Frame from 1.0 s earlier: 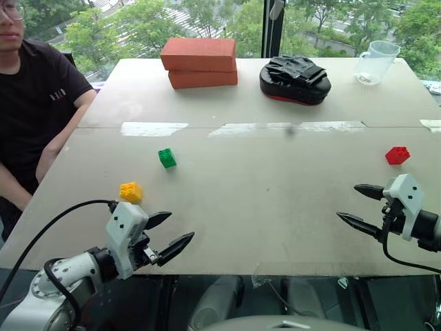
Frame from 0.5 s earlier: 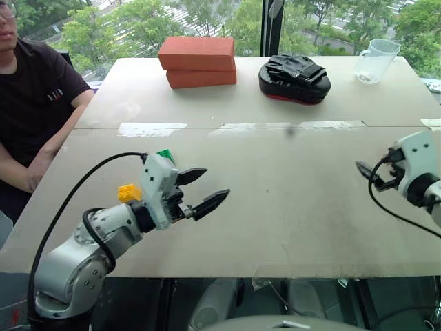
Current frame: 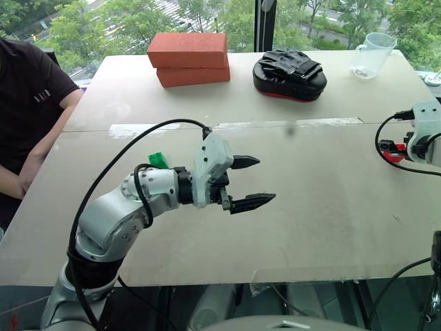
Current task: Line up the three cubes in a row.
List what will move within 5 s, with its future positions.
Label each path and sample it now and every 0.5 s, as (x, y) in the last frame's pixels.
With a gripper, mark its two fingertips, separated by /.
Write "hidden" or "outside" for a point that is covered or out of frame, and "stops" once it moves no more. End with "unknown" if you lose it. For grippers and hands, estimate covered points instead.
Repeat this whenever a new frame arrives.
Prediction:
red cube: (396, 152) (392, 151) (269, 155) (273, 163) (274, 164) (274, 164) (274, 164) (273, 164) (278, 165) (273, 164) (273, 164)
green cube: (158, 161) (158, 161) (156, 161) (150, 163) (149, 163) (149, 163) (151, 163) (149, 161) (219, 166) (235, 169) (235, 170)
yellow cube: hidden (122, 199) (119, 199) (114, 202) (112, 203) (112, 203) (115, 202) hidden hidden (112, 201) (112, 201)
left gripper: (260, 161)/(276, 195) (260, 166)/(276, 199) (222, 185)/(240, 216) (206, 185)/(227, 215) (194, 178)/(216, 205) (133, 165)/(165, 173) (127, 151)/(156, 150) (140, 159)/(158, 158) (218, 161)/(229, 176) (235, 162)/(240, 177) (239, 155)/(240, 179)
right gripper: (408, 137)/(380, 143) (402, 145)/(383, 152) (271, 147)/(266, 167) (274, 154)/(272, 173) (274, 150)/(274, 173) (270, 127)/(271, 161) (293, 118)/(286, 163) (301, 120)/(294, 165) (320, 157)/(311, 194) (329, 153)/(316, 191) (330, 155)/(317, 193)

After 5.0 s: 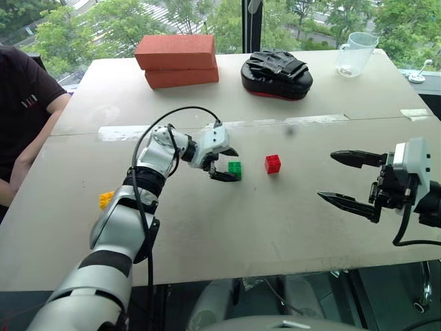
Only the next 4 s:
yellow cube: (112, 201) (112, 201) (116, 199) (116, 199) (113, 197) (174, 174) (200, 169) stops
left gripper: (239, 155)/(240, 179) (143, 154)/(163, 164) (83, 187)/(112, 185) (90, 191)/(118, 186) (105, 201)/(125, 197) (170, 175)/(184, 183) (196, 163)/(203, 179) (196, 166)/(201, 182) (203, 160)/(203, 185)
right gripper: (330, 155)/(317, 193) (312, 148)/(303, 189) (284, 146)/(283, 192) (279, 160)/(282, 207) (278, 162)/(281, 210) (285, 163)/(283, 208) (308, 172)/(295, 214) stops

